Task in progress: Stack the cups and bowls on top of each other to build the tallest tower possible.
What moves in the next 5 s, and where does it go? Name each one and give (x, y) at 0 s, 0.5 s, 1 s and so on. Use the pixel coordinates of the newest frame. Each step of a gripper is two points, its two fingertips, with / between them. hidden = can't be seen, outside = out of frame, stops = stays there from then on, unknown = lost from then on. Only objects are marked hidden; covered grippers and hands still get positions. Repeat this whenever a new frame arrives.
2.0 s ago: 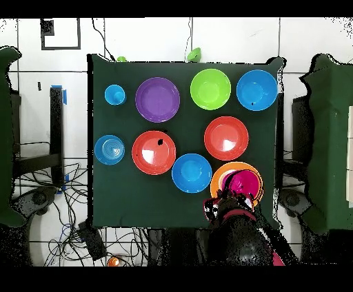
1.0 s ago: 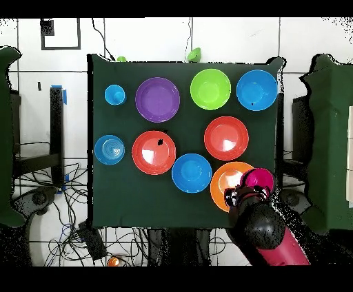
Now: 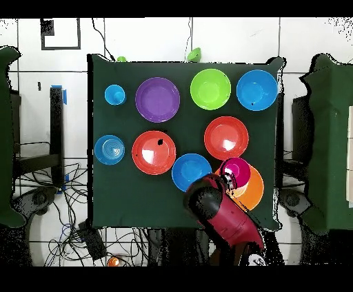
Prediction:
magenta cup: (236, 172) (246, 178) (255, 178) (261, 180) (261, 180) (258, 176) (252, 174) (248, 178) (245, 184) (240, 190) (233, 194)
robot gripper: (224, 181)/(231, 177) (232, 186)/(239, 182) (241, 186)/(247, 183) (246, 187)/(253, 184) (247, 187)/(254, 183) (245, 183)/(252, 180) (240, 182)/(247, 178) (236, 186)/(242, 182) (234, 191)/(240, 188) (229, 196)/(236, 193) (222, 200)/(229, 196)

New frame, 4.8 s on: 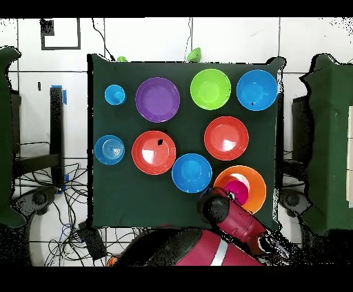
magenta cup: (235, 193) (231, 196) (230, 197) (229, 197) (228, 196) hidden (228, 196) hidden (228, 196) stops
large orange bowl: (240, 191) (234, 192) stops
robot gripper: (224, 199)/(231, 196) (220, 200)/(227, 197) (217, 202)/(226, 198) (215, 202)/(226, 198) (213, 201)/(224, 195) (214, 197)/(226, 192) (222, 188)/(234, 183) (211, 173)/(223, 169) (177, 149)/(189, 146) (153, 120)/(165, 118) (146, 87)/(159, 88)

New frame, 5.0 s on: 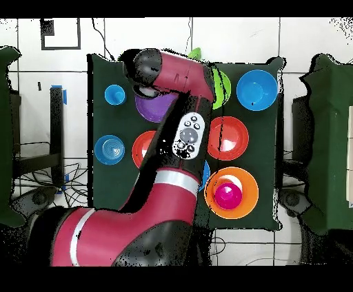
robot gripper: (146, 87)/(159, 88) (136, 70)/(149, 72) (123, 61)/(135, 64) (107, 60)/(120, 63) (94, 68)/(106, 71) (85, 82)/(97, 86) (93, 89)/(105, 93) (112, 86)/(124, 91) (126, 84)/(138, 88) stops

